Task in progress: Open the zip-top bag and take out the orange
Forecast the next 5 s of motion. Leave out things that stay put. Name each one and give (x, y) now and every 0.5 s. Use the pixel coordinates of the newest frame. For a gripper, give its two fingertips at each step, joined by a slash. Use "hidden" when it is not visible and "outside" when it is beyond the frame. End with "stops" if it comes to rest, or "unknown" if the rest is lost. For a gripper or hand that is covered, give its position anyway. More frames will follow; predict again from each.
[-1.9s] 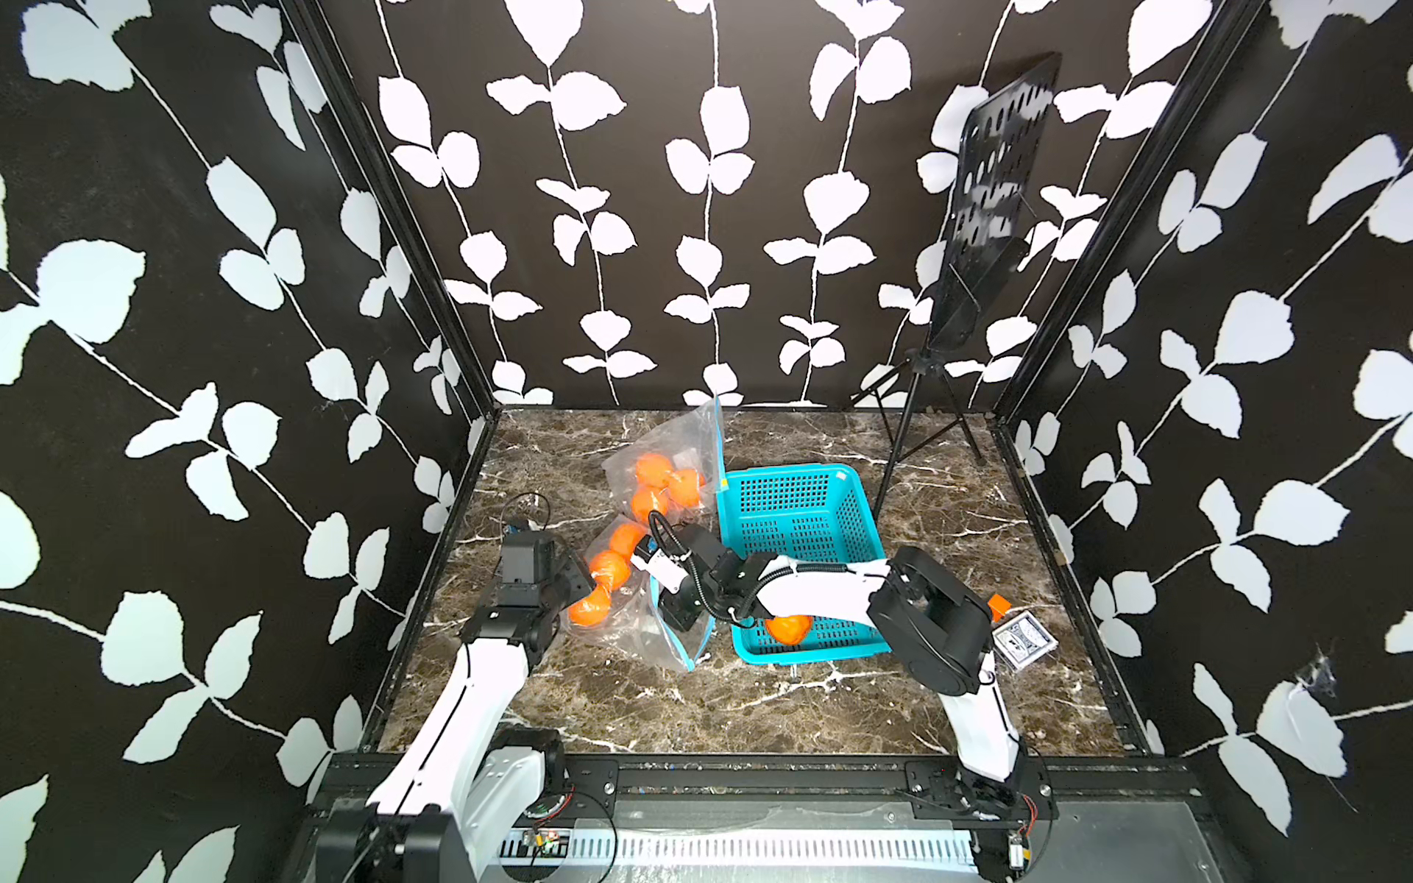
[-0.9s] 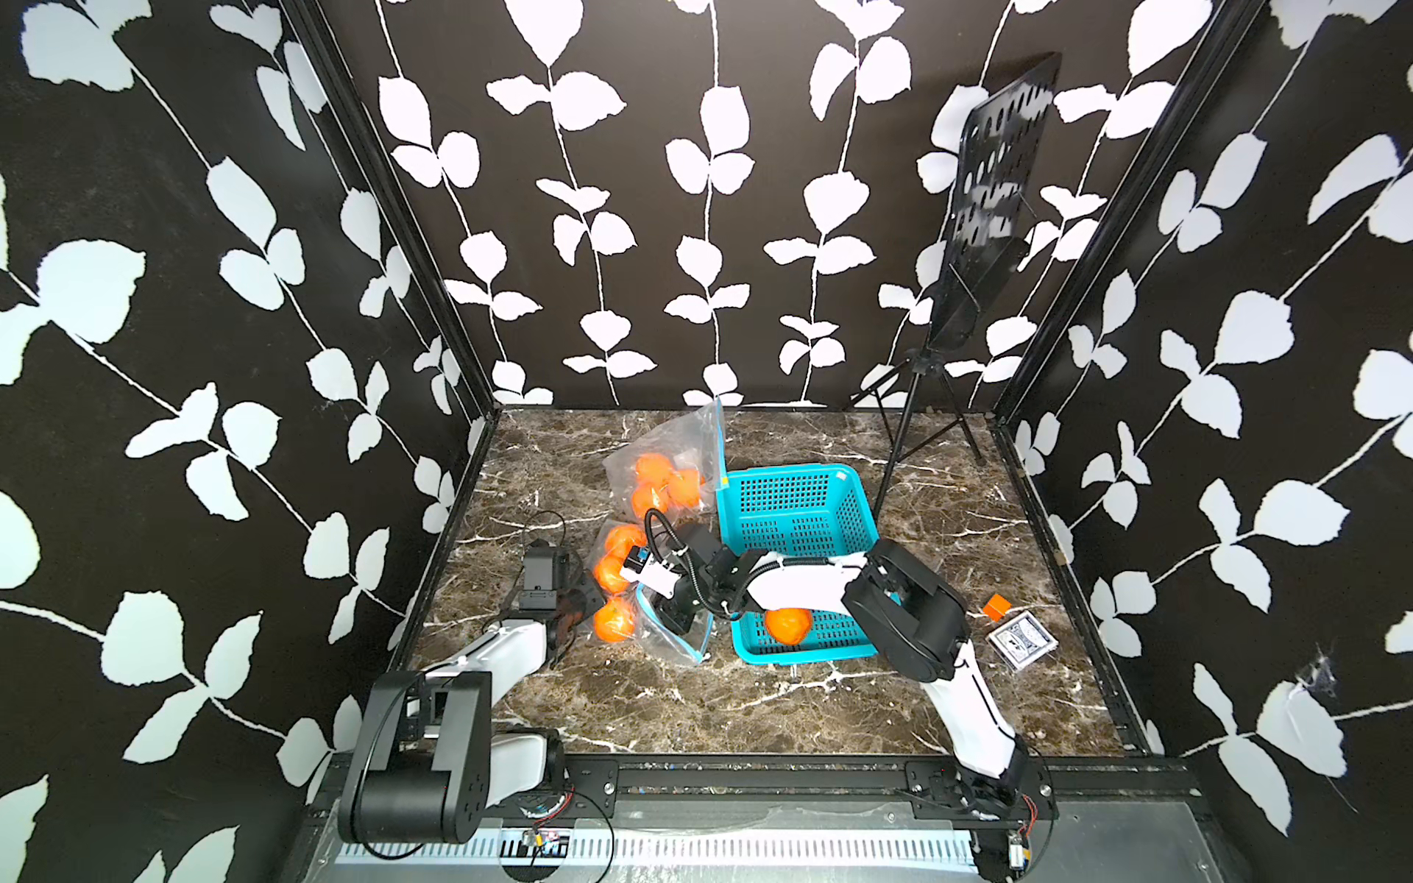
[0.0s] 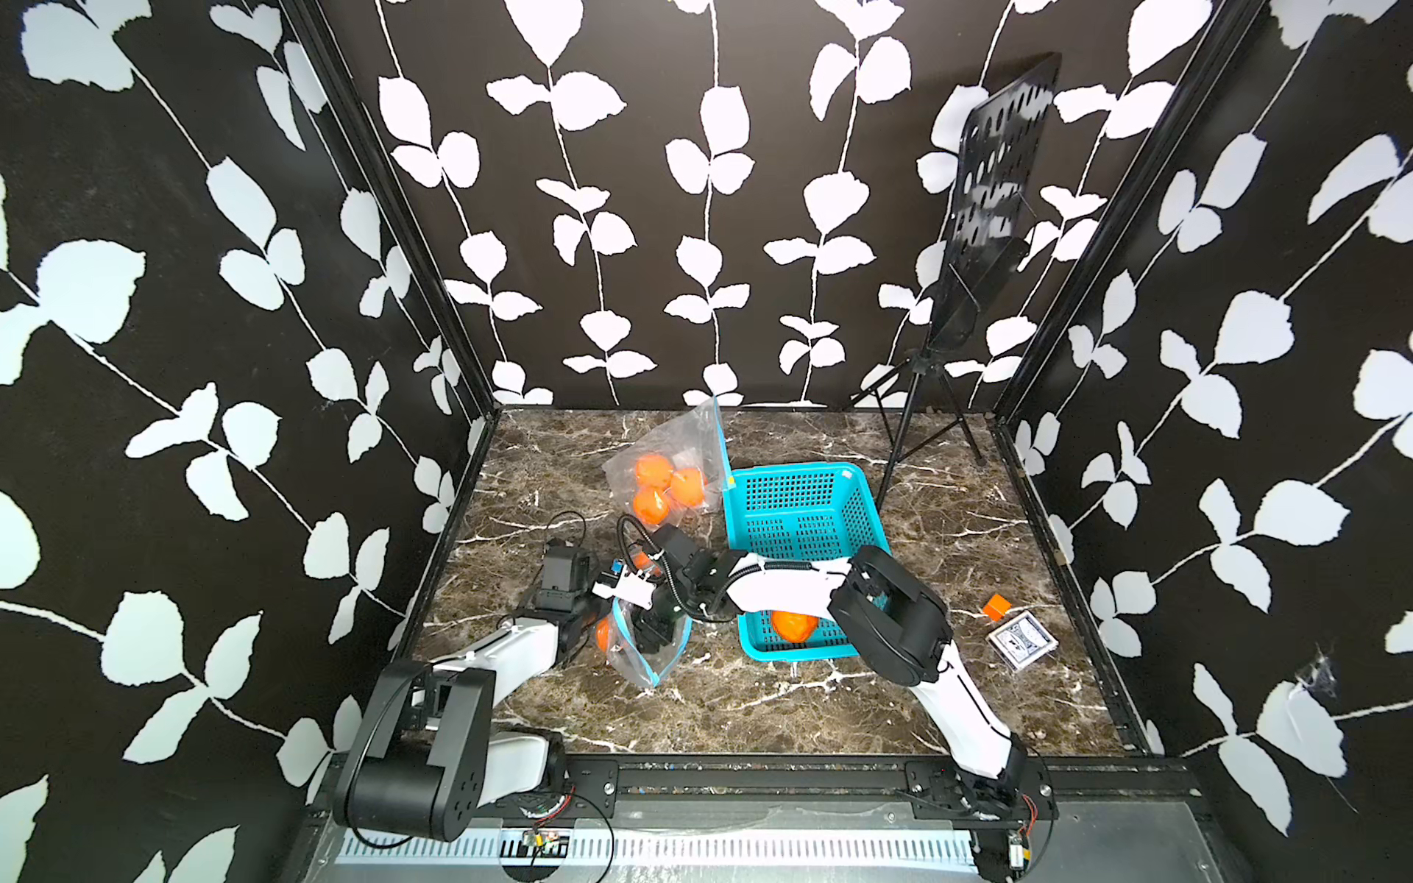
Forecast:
clear zip-top bag with blue seal: (642, 611) (651, 598) (651, 594) (655, 587) (654, 581) (646, 573) (641, 577) (642, 573) (642, 574) (630, 576) (631, 580)
orange: (618, 634) (636, 598) (638, 598) (641, 595) (642, 596) (640, 602) (636, 601) (643, 583) (645, 573) (630, 579) (636, 593)
orange: (625, 581) (625, 572) (625, 572) (626, 570) (623, 570) (616, 570) (614, 571) (610, 565) (608, 561) (597, 566) (608, 569)
orange: (640, 561) (634, 543) (631, 541) (631, 541) (626, 539) (620, 541) stops
robot's left gripper: (609, 591)/(609, 591) (593, 586)/(593, 586) (601, 593)/(610, 586) (623, 608)/(624, 607) (603, 607)/(603, 607) (599, 607)/(599, 607) (601, 608)/(601, 608) (574, 599)/(574, 599) (567, 591)/(567, 591) (556, 585)/(556, 585) (570, 596)/(594, 573)
robot's right gripper: (616, 646)/(623, 622) (640, 618)/(652, 593) (638, 624)/(656, 590) (641, 616)/(660, 586) (643, 609)/(661, 582) (628, 596)/(648, 567) (631, 618)/(650, 590) (642, 599)/(655, 578) (642, 582)/(656, 562) (625, 587)/(640, 567) (626, 615)/(648, 586)

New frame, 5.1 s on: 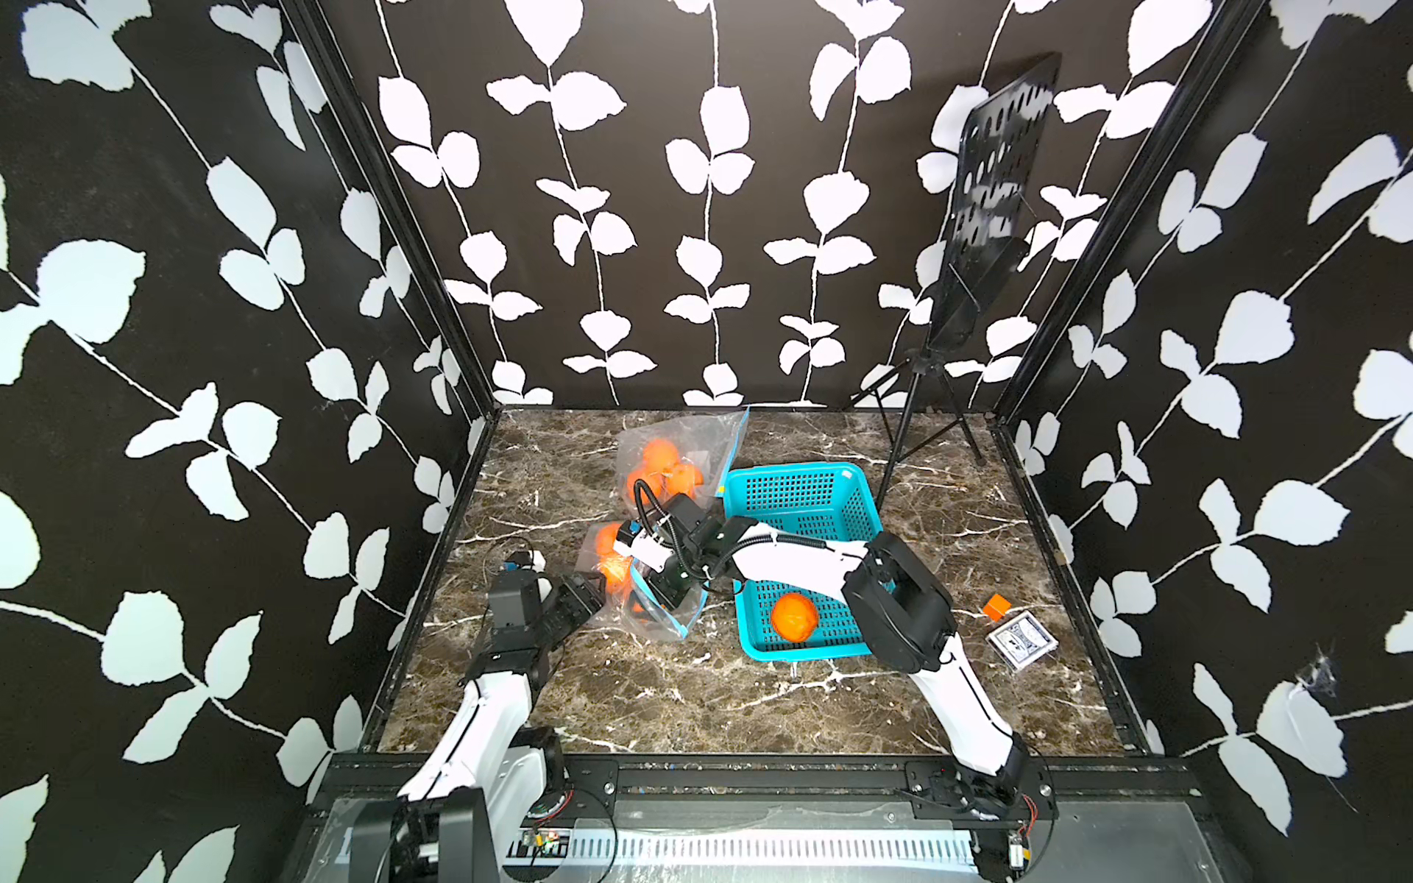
orange: (638, 596) (638, 598) (634, 600) (634, 598) (651, 567) (680, 563) (770, 559) (831, 597) (848, 607) stops
robot's left gripper: (579, 599)/(603, 577) (570, 604)/(589, 588) (571, 599)/(588, 584) (575, 596)/(582, 590) (566, 595)/(566, 595) (558, 590)/(558, 590) (560, 584)/(563, 580) (554, 594)/(583, 565) (552, 583)/(586, 553) (537, 577)/(575, 546) (552, 550)/(575, 531)
robot's right gripper: (628, 613)/(649, 586) (637, 613)/(659, 585) (633, 604)/(652, 578) (635, 600)/(648, 584) (651, 573)/(663, 558) (670, 566)/(682, 553) (759, 564)/(777, 554) (832, 599)/(855, 594) (831, 612)/(869, 604) (809, 554)/(845, 543) (690, 566)/(698, 556)

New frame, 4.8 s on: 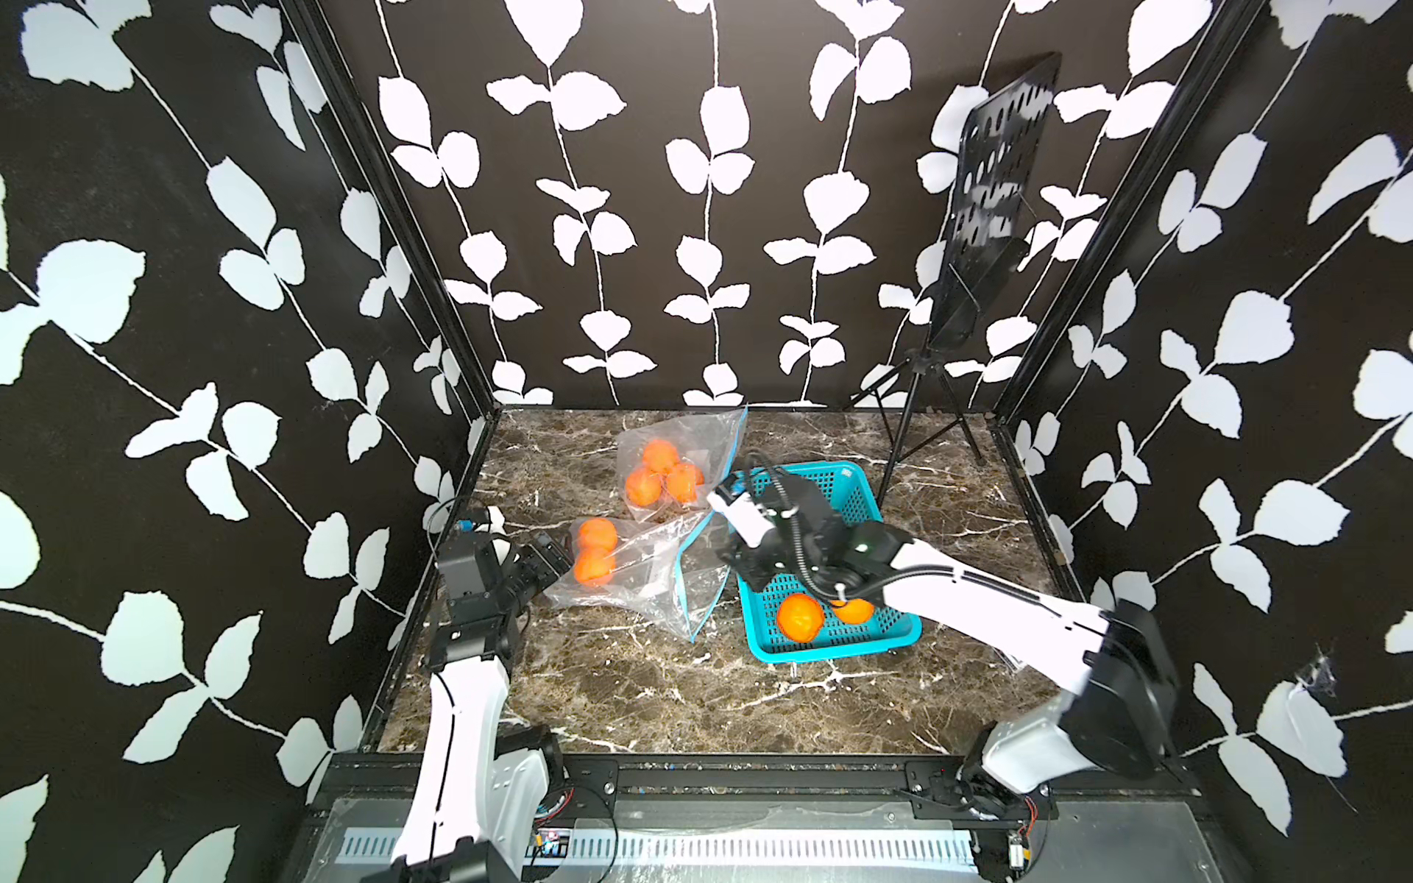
robot's left gripper: (539, 557)/(569, 534) (571, 550)/(591, 535) (574, 546)/(580, 541) (586, 558)/(586, 558) stops
robot's right gripper: (715, 552)/(727, 541) (678, 575)/(686, 566) (658, 577)/(668, 566) (621, 571)/(633, 557) (612, 594)/(627, 567) (604, 602)/(620, 573) (612, 589)/(619, 575) (607, 597)/(624, 570) (611, 579)/(615, 572) (604, 600)/(623, 570) (607, 592)/(622, 569)

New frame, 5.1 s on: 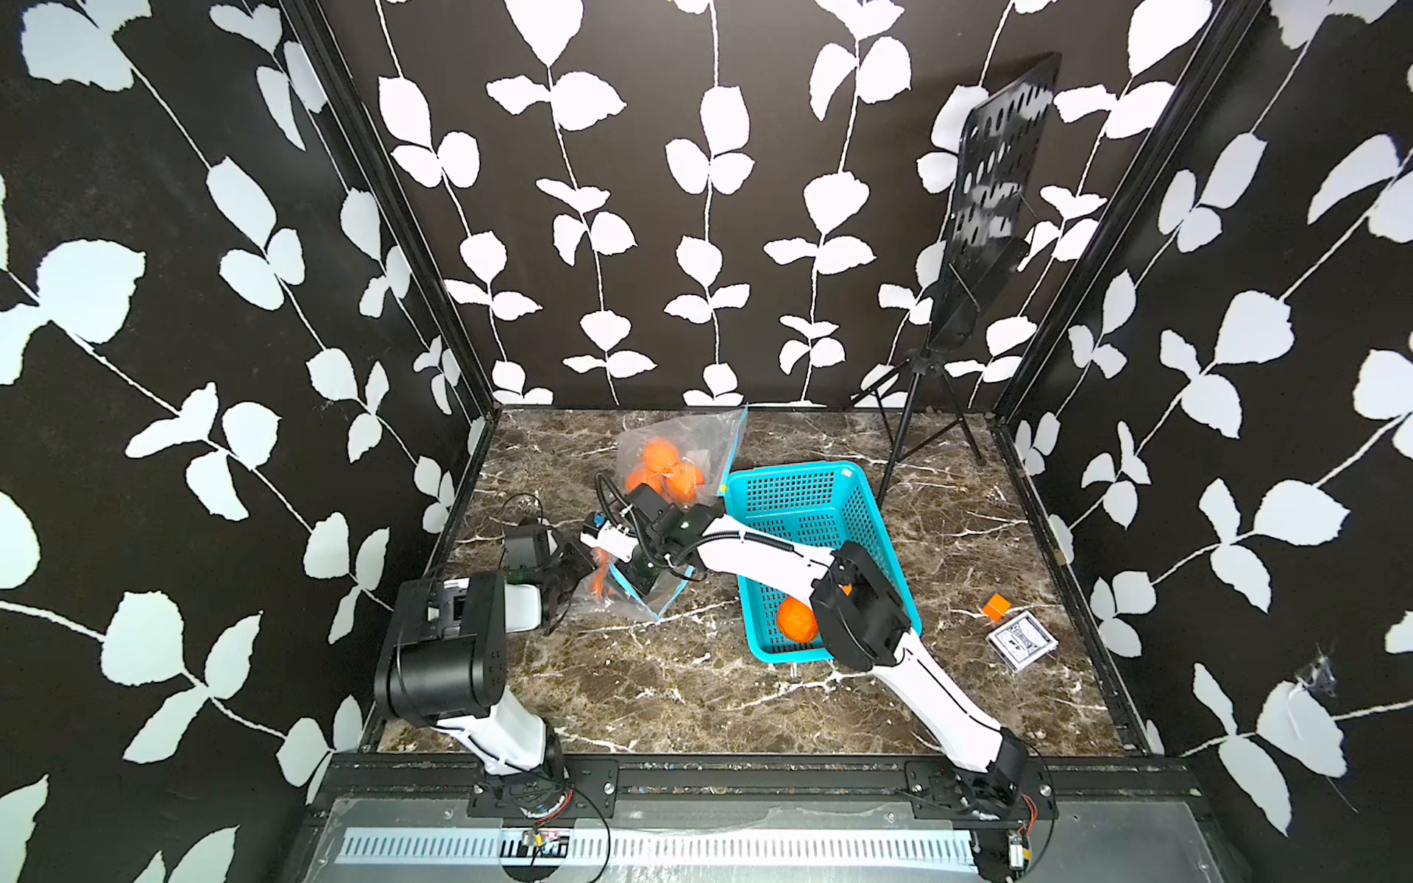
clear zip-top bag with blue seal: (625, 574) (642, 567) (645, 565) (646, 565) (650, 563) (653, 563) (651, 561) (644, 561) (639, 562) (645, 567) (649, 571)
orange: (607, 581) (629, 565) (631, 563) (646, 565) (651, 565) (648, 569) (646, 570) (637, 571) (631, 573) (641, 578) (646, 581)
orange: (605, 552) (625, 543) (625, 543) (627, 539) (627, 535) (629, 534) (638, 534) hidden hidden hidden (632, 537)
robot's left gripper: (595, 557)/(595, 557) (596, 559)/(596, 559) (593, 561)/(595, 559) (609, 573)/(628, 562) (620, 578)/(620, 578) (620, 583)/(620, 583) (617, 583)/(617, 583) (619, 578)/(619, 578) (610, 576)/(610, 576) (607, 577)/(607, 577) (612, 590)/(612, 590)
robot's right gripper: (607, 593)/(623, 570) (630, 579)/(647, 557) (635, 577)/(653, 558) (633, 578)/(654, 562) (636, 574)/(661, 559) (639, 572)/(660, 560) (643, 571)/(663, 559) (645, 567)/(665, 554) (630, 583)/(647, 559) (640, 572)/(657, 556) (637, 599)/(662, 576)

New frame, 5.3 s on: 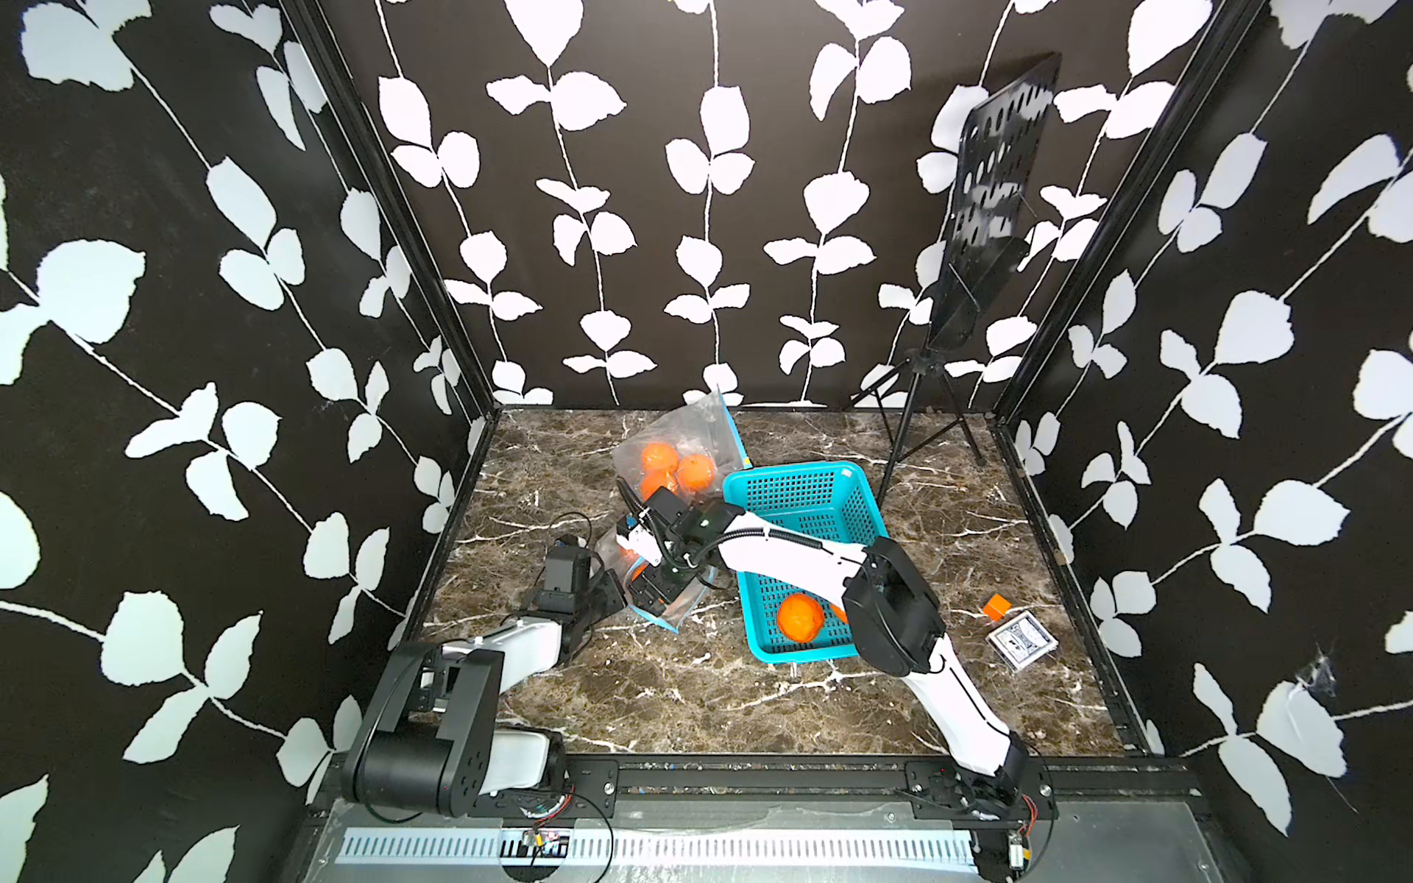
orange: (645, 583) (646, 583) (647, 583) (654, 589) (675, 562) (756, 542) (816, 550) (815, 561) (812, 561) hidden hidden
robot's left gripper: (618, 587)/(618, 587) (619, 587)/(619, 587) (620, 585)/(620, 585) (619, 585)/(619, 585) (621, 580)/(621, 580) (621, 581)/(621, 581) (622, 576)/(622, 576) (618, 575)/(629, 569) (591, 537)/(625, 519) (625, 511)/(651, 502) (632, 505)/(640, 503)
robot's right gripper: (636, 605)/(667, 573) (640, 596)/(666, 570) (638, 598)/(665, 572) (647, 597)/(665, 579) (664, 572)/(679, 558) (758, 536)/(776, 524) (808, 561)/(830, 552) (801, 567)/(848, 549) (740, 552)/(759, 534) (669, 606)/(680, 589) (660, 572)/(669, 561)

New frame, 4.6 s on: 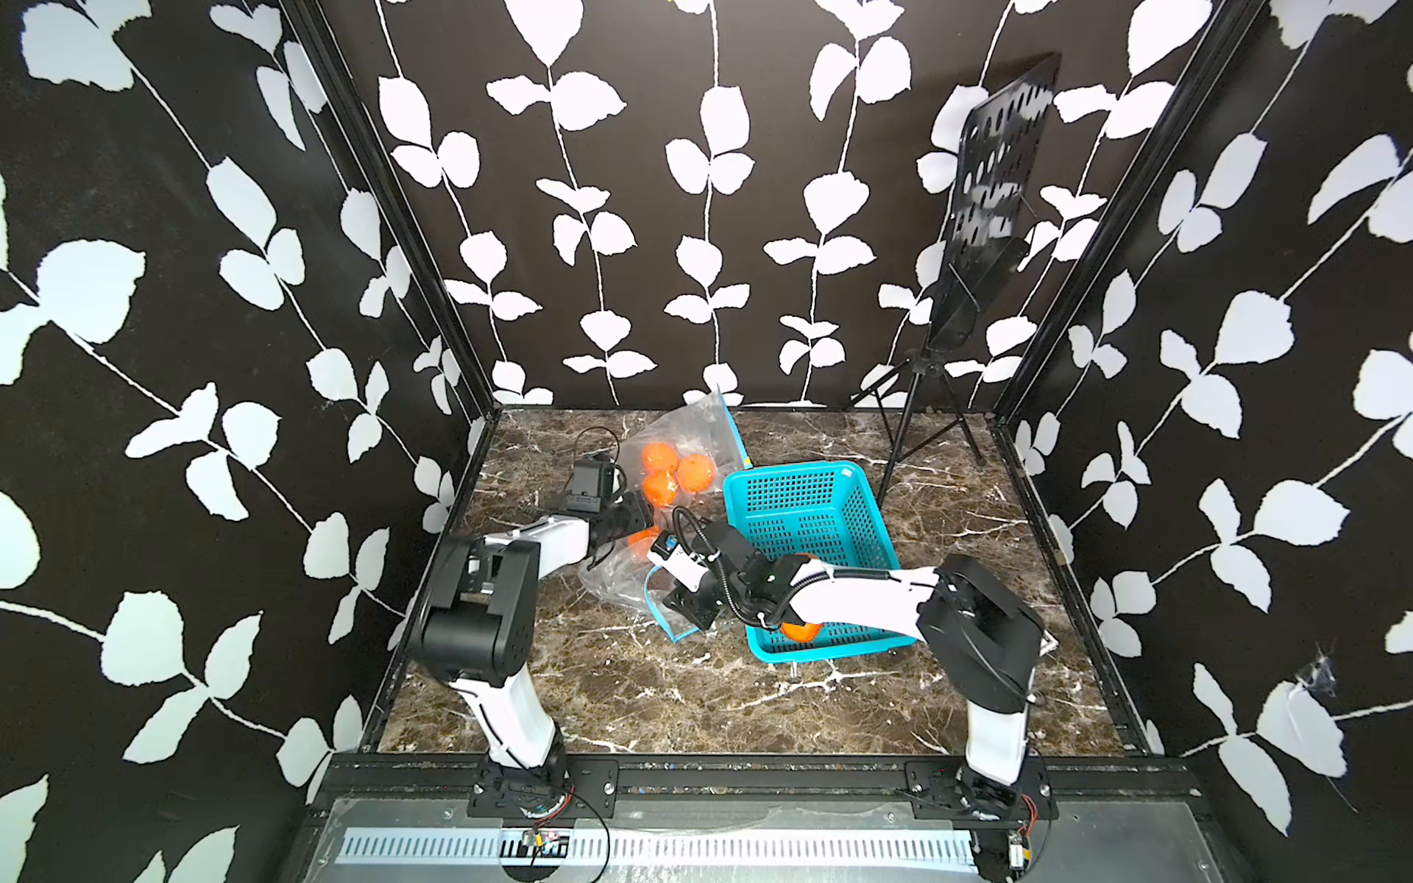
orange: (645, 541) (650, 554) (651, 562) (646, 547) (658, 543) (657, 547) (640, 566) (631, 567) hidden hidden (623, 570)
robot's left gripper: (629, 516)/(652, 508) (634, 505)/(636, 504) (629, 527)/(629, 527) (619, 526)/(619, 526) (625, 531)/(625, 531) (617, 539)/(617, 539) (589, 539)/(589, 539) (596, 542)/(596, 542) (602, 541)/(602, 541) (601, 540)/(601, 540) (579, 525)/(579, 525)
robot's right gripper: (665, 602)/(675, 588) (660, 569)/(668, 560) (644, 583)/(652, 573) (638, 571)/(658, 550) (636, 546)/(663, 522) (648, 570)/(668, 550) (652, 586)/(674, 563) (632, 566)/(650, 548) (615, 564)/(639, 541) (630, 574)/(648, 556) (644, 585)/(663, 566)

